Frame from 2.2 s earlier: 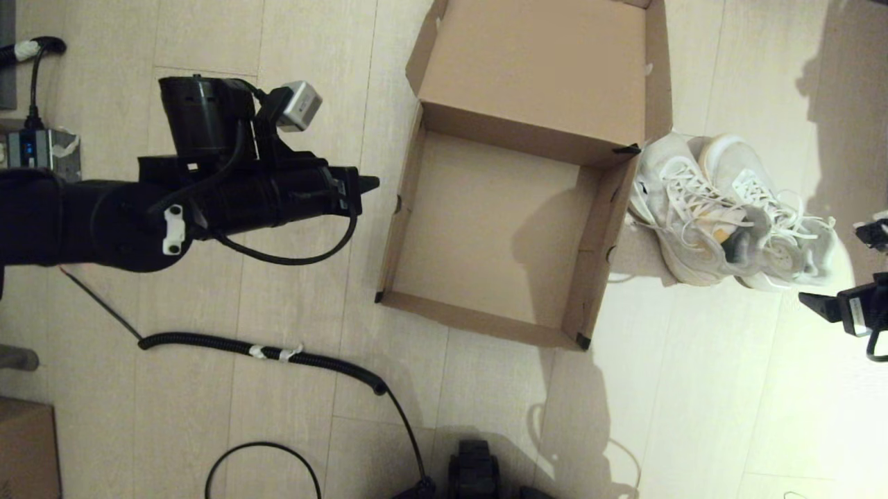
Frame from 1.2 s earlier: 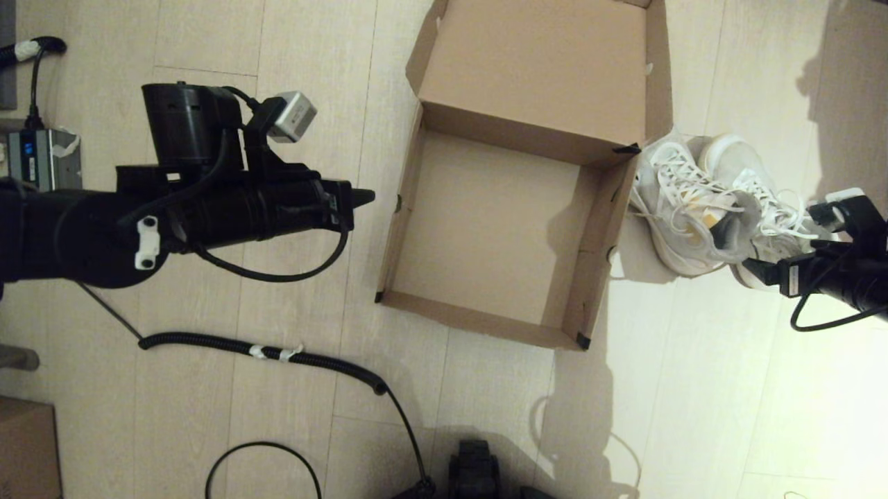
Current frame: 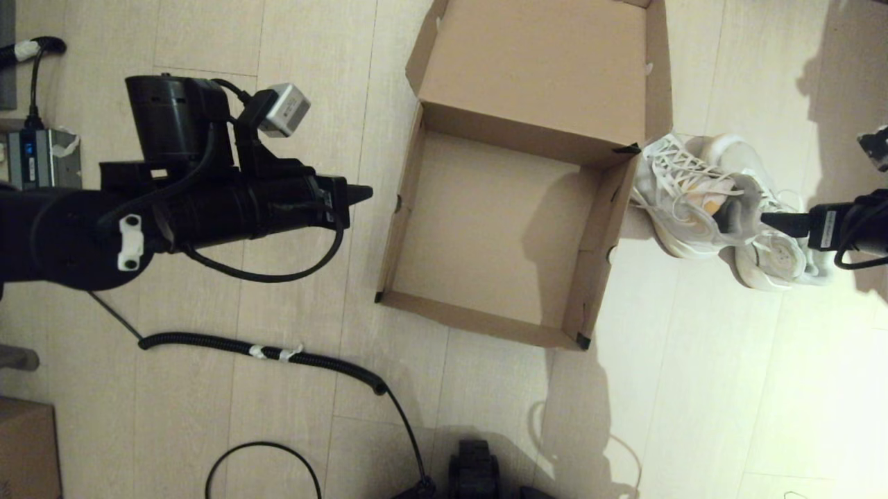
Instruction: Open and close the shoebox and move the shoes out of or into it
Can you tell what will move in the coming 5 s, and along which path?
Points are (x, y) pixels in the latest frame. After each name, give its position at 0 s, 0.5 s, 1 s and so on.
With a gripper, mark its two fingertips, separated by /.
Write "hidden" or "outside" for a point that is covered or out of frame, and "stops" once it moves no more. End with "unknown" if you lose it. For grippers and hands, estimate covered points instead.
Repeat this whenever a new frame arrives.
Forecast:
white sneaker: (763, 218) (763, 218) (763, 218) (763, 218) (763, 217) (763, 216) (779, 233) (788, 243) stops
robot's right gripper: (761, 216)/(836, 213) (733, 225)/(803, 223) (722, 234)/(792, 229) (732, 249)/(807, 238) (747, 265)/(824, 252) (740, 272)/(813, 267) (771, 268)/(838, 284) (805, 274)/(866, 302) (781, 289)/(846, 304) (774, 290)/(843, 271) (763, 317)/(827, 299)

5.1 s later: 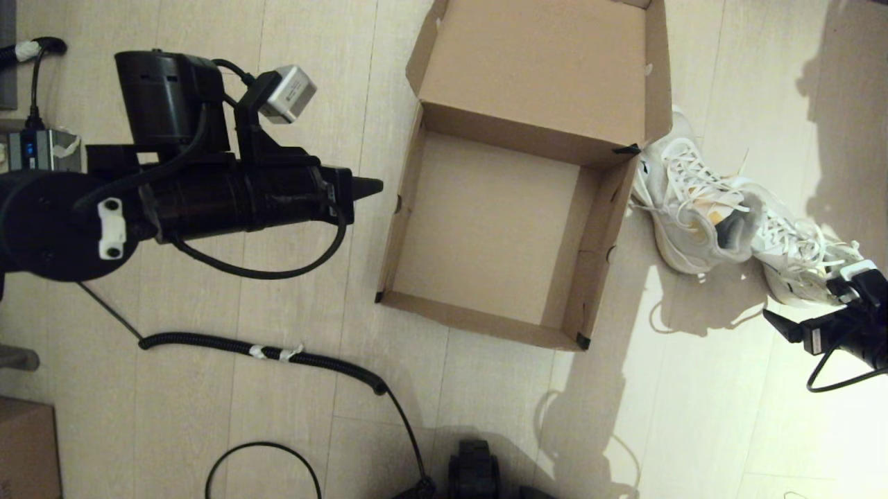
white sneaker: (788, 243) (788, 243) (788, 243) (788, 243) (788, 245) (820, 203) (853, 144) (837, 105) (733, 132) (650, 185) (609, 223)
robot's left gripper: (372, 188)/(373, 189) (372, 189)/(374, 189) (373, 189)/(375, 190) (373, 190)/(375, 190) (372, 190)/(374, 190) (370, 183)/(372, 184) (363, 170)/(365, 170) (354, 159)/(355, 159) (348, 166)/(350, 166) (344, 176)/(346, 176) (341, 188)/(343, 189)
robot's right gripper: (763, 316)/(827, 297) (771, 301)/(838, 281) (782, 304)/(852, 290) (775, 307)/(841, 292) (794, 306)/(807, 303) (830, 273)/(836, 272) outside outside (749, 165)/(755, 167) (649, 224)/(655, 225) (594, 287)/(600, 287)

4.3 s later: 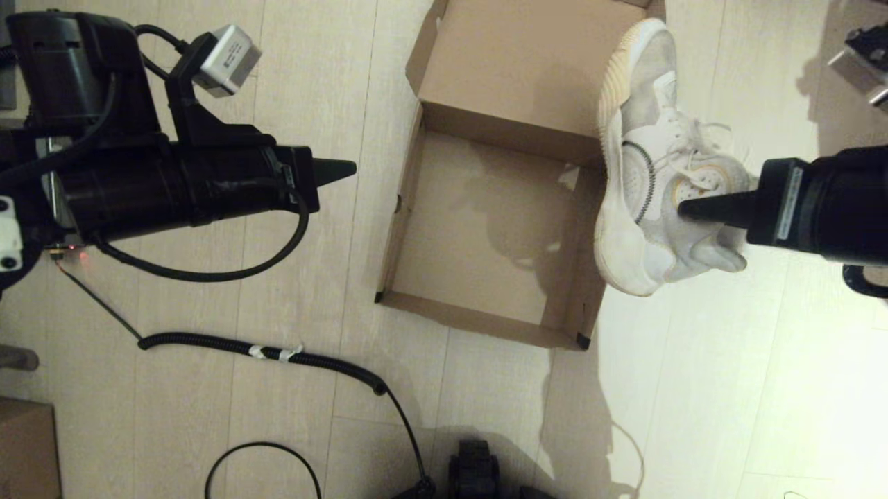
white sneaker: (663, 172) (623, 210) (583, 249) (576, 245) (575, 238) (567, 234) (552, 231) (541, 229) stops
robot's left gripper: (344, 171)/(346, 172) (343, 185)/(345, 185) (334, 192)/(336, 192) (328, 193)/(330, 194) (322, 193)/(324, 193) (320, 193)/(322, 194) (319, 194)/(321, 195) (321, 197)/(323, 197) stops
robot's right gripper: (682, 206)/(688, 207) (603, 260)/(609, 260) (586, 303)/(591, 303) (579, 291)/(585, 292) (577, 282)/(583, 282) (576, 278)/(582, 278) (562, 280)/(597, 280) (609, 256)/(650, 257) (694, 252)/(697, 252) (696, 252)/(716, 245) (690, 260)/(744, 242)

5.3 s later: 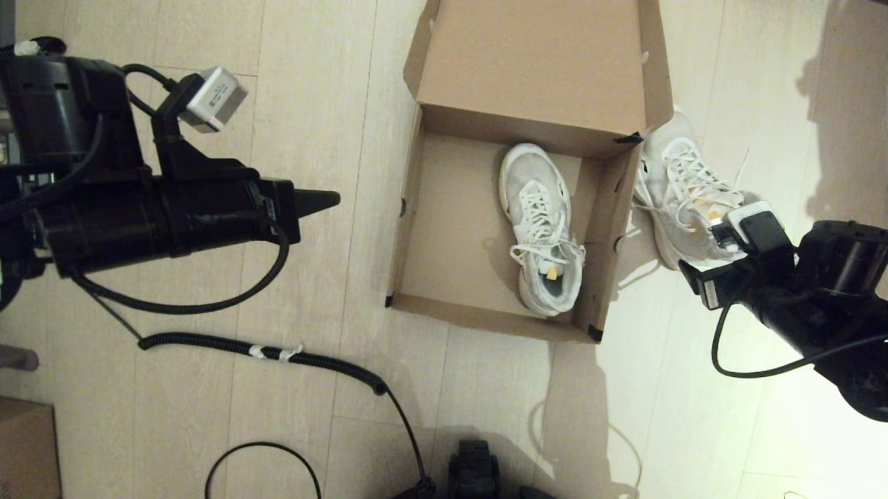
white sneaker: (692, 197) (692, 197) (689, 193) (699, 186) (760, 144) (819, 77) (701, 94) (582, 181) (518, 196) (490, 191) (480, 198)
robot's right gripper: (681, 262)/(743, 244) (665, 260)/(731, 242) (667, 239)/(703, 229) (684, 234)/(691, 233) (754, 185)/(763, 183) (832, 94)/(842, 94) (700, 85)/(707, 89) (571, 197)/(579, 198) (487, 235)/(495, 235) (485, 240)/(493, 239) (470, 234)/(498, 229)

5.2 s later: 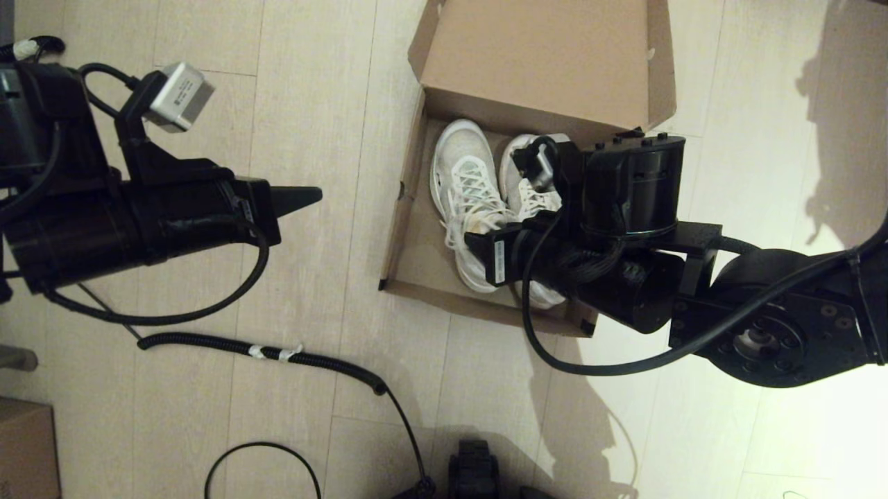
cardboard shoebox: (527, 147) (527, 147) (527, 147) (527, 147) (527, 147) (527, 147) (527, 147) (527, 147) (527, 147) (526, 150) (520, 168)
white sneaker: (540, 220) (540, 220) (540, 220) (540, 220) (539, 221) (538, 221) (537, 222) (539, 223) (542, 224) (542, 227) (541, 243)
white sneaker: (473, 207) (473, 207) (473, 207) (473, 207) (473, 207) (473, 207) (473, 207) (473, 207) (473, 207) (473, 210) (471, 228)
robot's left gripper: (308, 198)/(310, 198) (312, 201)/(314, 201) (320, 193)/(322, 193) (334, 179)/(336, 179) (383, 169)/(385, 169) (410, 215)/(411, 215) (435, 280)/(436, 280) (443, 315)/(444, 316) (445, 308)/(446, 309) (445, 324)/(446, 325) (449, 345)/(450, 347)
robot's right gripper: (463, 236)/(504, 227) (503, 210)/(563, 201) (561, 193)/(626, 184) (632, 174)/(637, 173) (595, 172)/(598, 172) (571, 208)/(573, 207) (569, 240)/(571, 239) (571, 252)/(573, 252) (578, 247)/(581, 247) stops

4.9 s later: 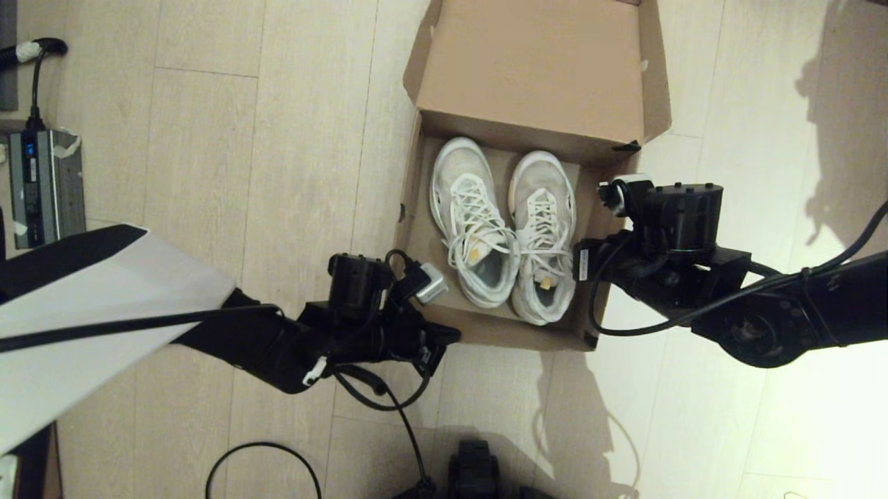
cardboard shoebox: (523, 162) (511, 183) stops
white sneaker: (542, 237) (536, 258) stops
white sneaker: (473, 222) (465, 246) stops
robot's left gripper: (448, 342)/(449, 343) (449, 389)/(450, 390) (455, 429)/(456, 431) (472, 355)/(474, 357) (378, 185)/(380, 185) (327, 151)/(328, 152) (326, 152)/(327, 153) (317, 152)/(318, 153) (315, 180)/(316, 181) (335, 190)/(336, 191) (356, 202)/(357, 203)
robot's right gripper: (581, 242)/(583, 242) (589, 238)/(591, 238) (595, 236)/(597, 236) (649, 203)/(651, 203) (661, 165)/(664, 164) (663, 123)/(666, 121) (674, 112)/(676, 110) (679, 118)/(681, 116) (707, 174)/(708, 172) (666, 196)/(667, 195) (643, 203)/(644, 202)

